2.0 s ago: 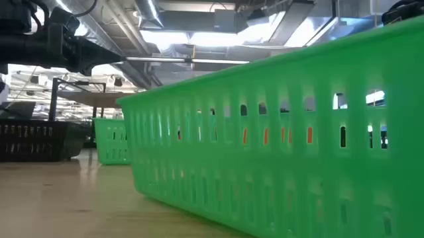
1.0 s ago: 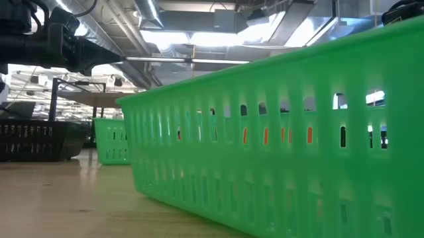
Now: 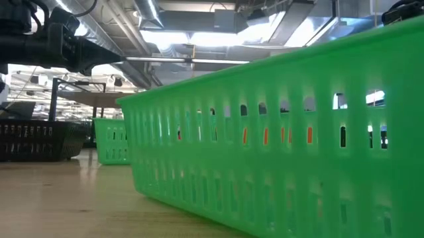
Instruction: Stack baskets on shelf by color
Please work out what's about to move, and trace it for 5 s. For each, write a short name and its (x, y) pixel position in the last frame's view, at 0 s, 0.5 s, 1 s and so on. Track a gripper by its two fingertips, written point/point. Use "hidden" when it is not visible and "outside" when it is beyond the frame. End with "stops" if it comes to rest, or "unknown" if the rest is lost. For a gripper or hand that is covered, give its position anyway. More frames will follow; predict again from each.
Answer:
robot's left gripper: (120, 58)/(120, 58) (120, 58)/(120, 58) (120, 58)/(120, 58) (121, 55)/(121, 55) (120, 46)/(120, 46) (119, 44)/(119, 44) (118, 39)/(118, 39) (129, 19)/(129, 19) (149, 2)/(149, 2) outside outside
robot's right gripper: (327, 61)/(327, 61) (329, 42)/(329, 42) (337, 15)/(337, 15) (312, 21)/(312, 21) (323, 53)/(323, 53) (320, 79)/(322, 80) (315, 102)/(321, 103) (313, 124)/(319, 124) (313, 141)/(320, 141) (317, 153)/(319, 153) (319, 132)/(319, 132)

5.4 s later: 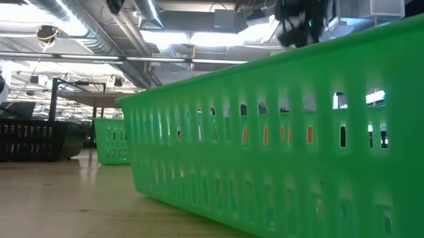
black plastic basket: (297, 44) (248, 35) (204, 35) (188, 68) (188, 80) (183, 82) (181, 84) (180, 85) (180, 85) (180, 85) (185, 85)
robot's left gripper: outside outside outside outside outside outside outside (132, 15)/(132, 15) (141, 58)/(141, 58) (149, 83)/(149, 83) (168, 87)/(168, 87)
robot's right gripper: (298, 83)/(298, 83) (249, 35)/(249, 35) (213, 52)/(213, 52) (205, 82)/(205, 82) (206, 94)/(206, 93) (201, 89)/(197, 85) (203, 87)/(200, 83) (212, 35)/(212, 33) (233, 1)/(233, 1) outside (242, 0)/(242, 0)

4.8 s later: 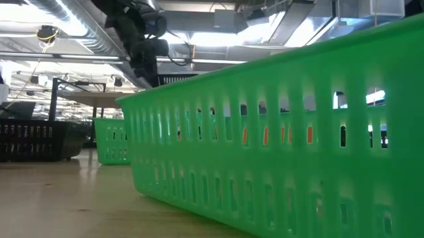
black plastic basket: (180, 85) (188, 85) (193, 85) stops
green plastic basket: (126, 141) (126, 141) (126, 141) (126, 141) (126, 141) (126, 141) (126, 141) (126, 141) (126, 141) (122, 133) (115, 119)
robot's left gripper: (159, 88)/(159, 88) (168, 88)/(168, 88) (175, 85)/(175, 85) (160, 73)/(160, 73) (152, 21)/(152, 21) (141, 25)/(142, 22) (126, 66)/(124, 61) (126, 111)/(123, 109) (124, 123)/(122, 122) (118, 140)/(116, 140) (122, 127)/(122, 127)
robot's right gripper: (242, 0)/(242, 0) (242, 0)/(242, 0) (242, 0)/(242, 0) (244, 2)/(244, 2) outside outside outside outside stops

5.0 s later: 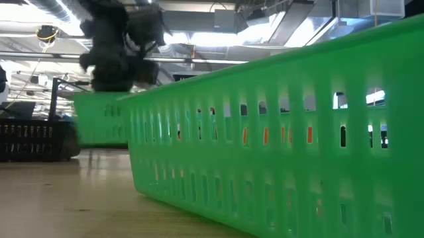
green plastic basket: (115, 119) (121, 20) (146, 32) (150, 62) (146, 79) (144, 87) stops
robot's left gripper: (122, 127)/(122, 127) (131, 40)/(131, 40) (141, 34)/(141, 34) (146, 62)/(146, 62) (144, 83)/(144, 83) (143, 88)/(143, 88) (150, 87)/(148, 87) (153, 78)/(152, 79) (145, 65)/(145, 66) (138, 59)/(138, 58) (123, 5)/(122, 1)

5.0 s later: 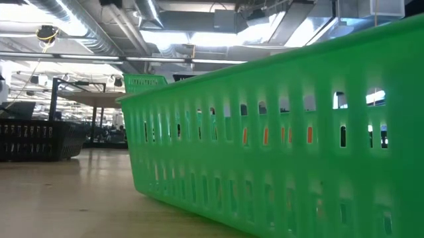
orange plastic basket: hidden hidden hidden hidden hidden hidden hidden hidden hidden (122, 4) (113, 14)
robot's left gripper: (123, 5)/(122, 1) outside outside outside outside outside outside outside outside (117, 3)/(117, 3) (102, 18)/(102, 18)

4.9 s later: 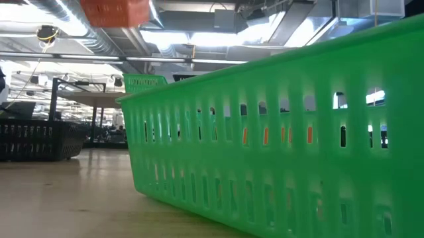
orange plastic basket: (115, 8) (106, 37) (99, 63) (101, 72) (108, 72) (107, 72) (106, 73) (102, 77) (100, 79) stops
robot's left gripper: (104, 15)/(104, 15) (93, 33)/(93, 33) (87, 56)/(87, 56) (88, 65)/(88, 65) (95, 66)/(95, 66) (93, 66)/(93, 66) (93, 66)/(93, 66) (87, 76)/(87, 76) (85, 75)/(89, 77) (104, 55)/(107, 56) (148, 61)/(150, 60)

